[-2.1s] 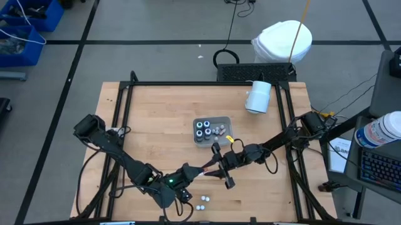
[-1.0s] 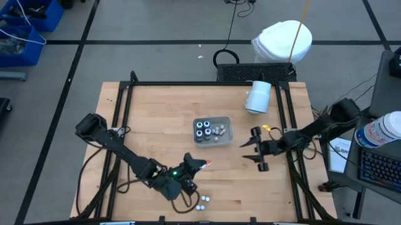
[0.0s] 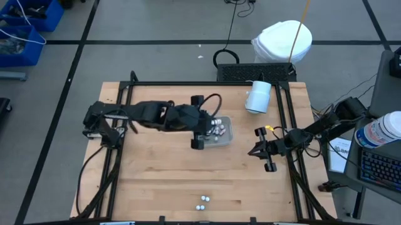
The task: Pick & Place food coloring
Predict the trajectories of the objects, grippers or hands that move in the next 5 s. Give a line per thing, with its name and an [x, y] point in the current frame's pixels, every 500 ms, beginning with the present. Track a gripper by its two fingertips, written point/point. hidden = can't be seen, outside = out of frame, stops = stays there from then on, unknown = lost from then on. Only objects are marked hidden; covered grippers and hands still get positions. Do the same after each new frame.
red-capped food coloring bottle: [217, 122] hidden hidden hidden hidden hidden hidden hidden hidden [222, 133] [222, 133]
robot's left gripper: [217, 119]/[217, 124] [224, 121]/[224, 125] [223, 120]/[223, 124] [219, 128]/[219, 131] [220, 130]/[220, 133] [222, 131]/[221, 135] [221, 133]/[220, 136] [221, 133]/[220, 136] [222, 130]/[220, 137] [221, 122]/[219, 130] [177, 125]/[177, 126]

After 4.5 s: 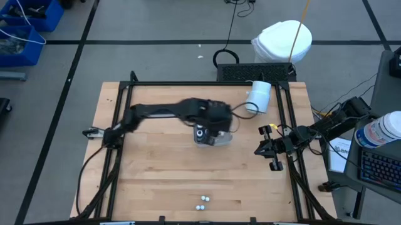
robot's left gripper: [221, 122]/[219, 130] [177, 125]/[177, 126] [152, 130]/[152, 130] [156, 142]/[156, 142] [158, 141]/[158, 141] [156, 144]/[156, 144] [152, 142]/[152, 142] [157, 141]/[157, 141] [158, 140]/[158, 140] [156, 136]/[156, 137] [157, 133]/[157, 133]
robot's right gripper: [255, 153]/[255, 153] [254, 154]/[254, 154] [252, 154]/[252, 154] [251, 154]/[251, 154] [246, 147]/[246, 147] [245, 147]/[245, 147] [245, 147]/[245, 147] [245, 147]/[245, 147] [247, 147]/[247, 147] [247, 146]/[247, 146] [240, 146]/[240, 146]

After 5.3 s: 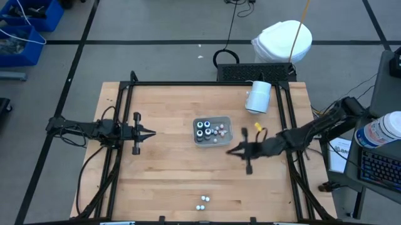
white-capped food coloring bottle: [207, 199] [207, 199] hidden hidden hidden hidden hidden hidden hidden [215, 140] [213, 132]
robot's right gripper: [226, 153]/[226, 153] [204, 192]/[204, 192] [202, 205]/[201, 202] [207, 205]/[206, 196] [208, 206]/[207, 198] [207, 202]/[207, 194] [207, 201]/[207, 195] [207, 199]/[207, 197] [212, 169]/[212, 166] [217, 135]/[218, 133] [218, 129]/[220, 127]

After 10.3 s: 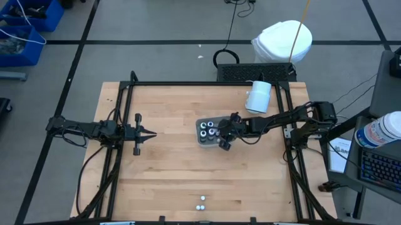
white-capped food coloring bottle: [217, 133] [217, 133] [218, 133] [219, 133] [221, 131] [223, 129] [224, 128] stops
robot's left gripper: [158, 134]/[158, 136] [158, 134]/[158, 136] [158, 134]/[158, 136] [158, 134]/[158, 136] [158, 134]/[158, 136] [158, 134]/[158, 136] [158, 134]/[158, 136] [158, 134]/[158, 136] [163, 143]/[163, 143] [179, 143]/[179, 143] [193, 136]/[193, 137]
robot's right gripper: [222, 132]/[223, 131] [222, 133]/[223, 131] [222, 134]/[223, 131] [222, 134]/[224, 131] [222, 131]/[223, 128] [226, 128]/[227, 127] [228, 130]/[228, 129] [229, 128]/[229, 127] [243, 127]/[243, 127] stops

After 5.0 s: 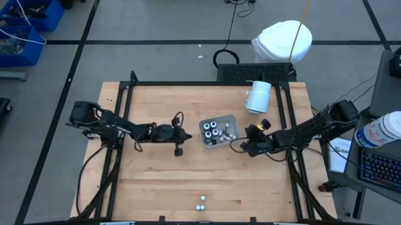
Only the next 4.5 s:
red-capped food coloring bottle: [226, 137] [226, 137] [226, 137] [226, 137] [223, 139] stops
robot's right gripper: [245, 127]/[245, 127] [246, 129]/[246, 129] [244, 130]/[244, 130] [239, 131]/[239, 131] [236, 136]/[236, 136] [232, 137]/[232, 137] [232, 134]/[232, 134] [233, 128]/[233, 128] stops

